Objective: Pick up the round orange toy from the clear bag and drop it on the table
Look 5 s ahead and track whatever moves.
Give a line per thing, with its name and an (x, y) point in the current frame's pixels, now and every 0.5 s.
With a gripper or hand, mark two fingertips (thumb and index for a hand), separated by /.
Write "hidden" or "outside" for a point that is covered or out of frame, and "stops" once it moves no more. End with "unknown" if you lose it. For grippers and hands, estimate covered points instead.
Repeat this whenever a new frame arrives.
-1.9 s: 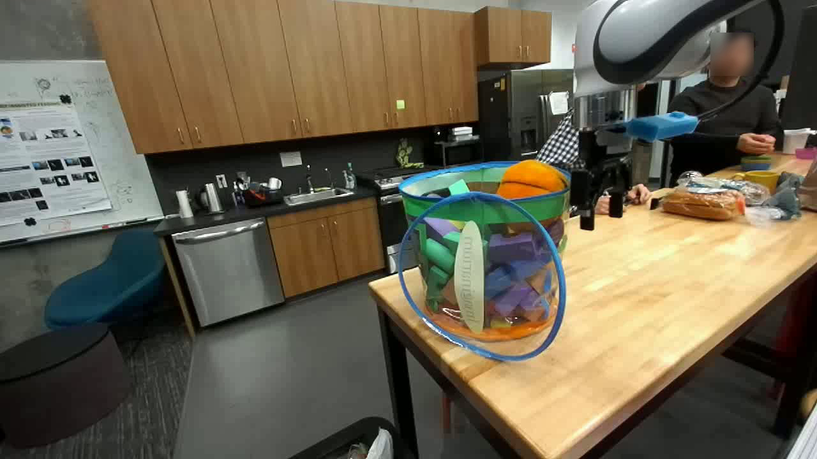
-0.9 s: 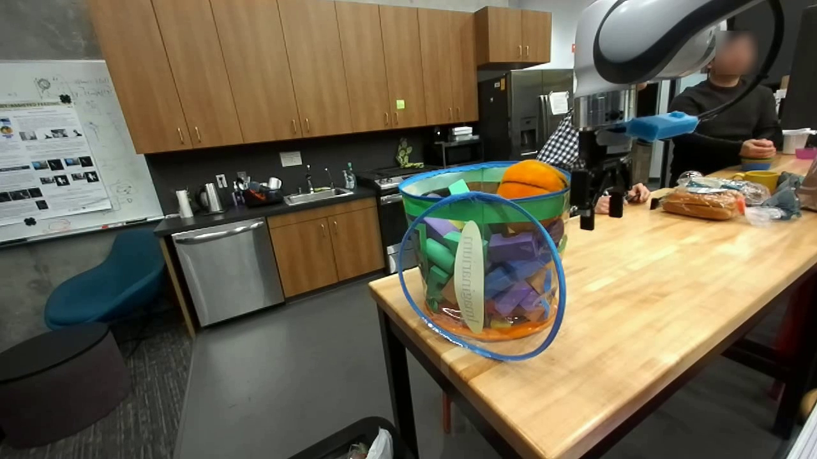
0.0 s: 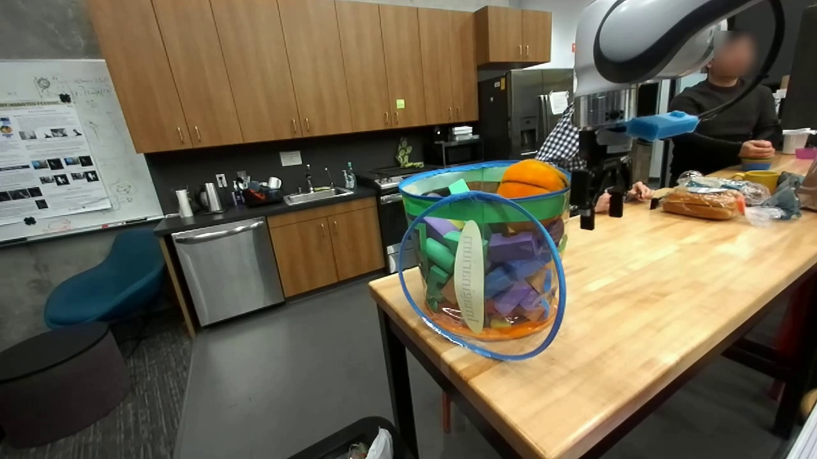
gripper: (614, 219)/(588, 231) (614, 219)/(588, 231) (614, 219)/(588, 231) (614, 219)/(588, 231) (614, 220)/(588, 231) (614, 220)/(588, 231) (614, 220)/(588, 231) (614, 220)/(588, 231) (619, 216)/(593, 228) (633, 165)/(608, 176) (633, 170)/(608, 181)

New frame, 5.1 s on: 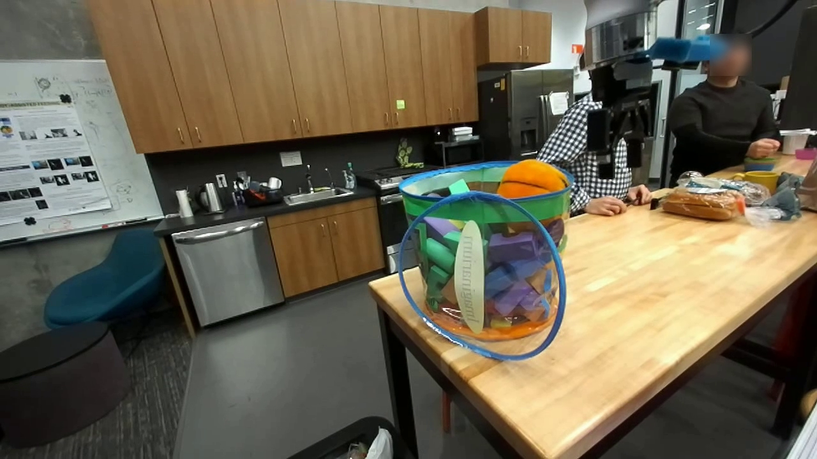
orange plush basketball: (532, 191) (532, 191) (532, 191) (532, 191) (532, 191) (533, 192) (536, 195) (536, 192) (562, 166) (595, 134) (646, 96)
gripper: (633, 170)/(608, 181) (633, 170)/(608, 181) (630, 168)/(605, 179) (588, 131)/(564, 140) (555, 136)/(533, 149) (545, 170)/(524, 185) (550, 179)/(538, 188) (553, 179)/(551, 180) (564, 157)/(564, 157) (592, 116)/(591, 116) (690, 43)/(689, 42)

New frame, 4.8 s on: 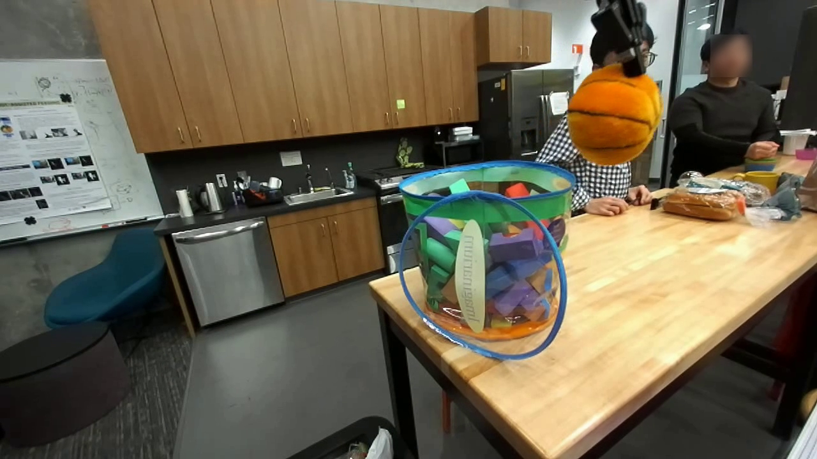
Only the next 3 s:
orange plush basketball: (614, 115) (694, 67) (725, 112) (682, 283) (605, 258) (613, 261) (621, 265)
hand on the left: (627, 207)/(622, 212) (626, 207)/(621, 212) (625, 207)/(620, 212) (625, 206)/(620, 212) (611, 195)/(609, 217) (617, 199)/(614, 215) (623, 204)/(619, 212)
gripper: (638, 78)/(637, 79) (742, 5)/(741, 4) outside outside outside stops

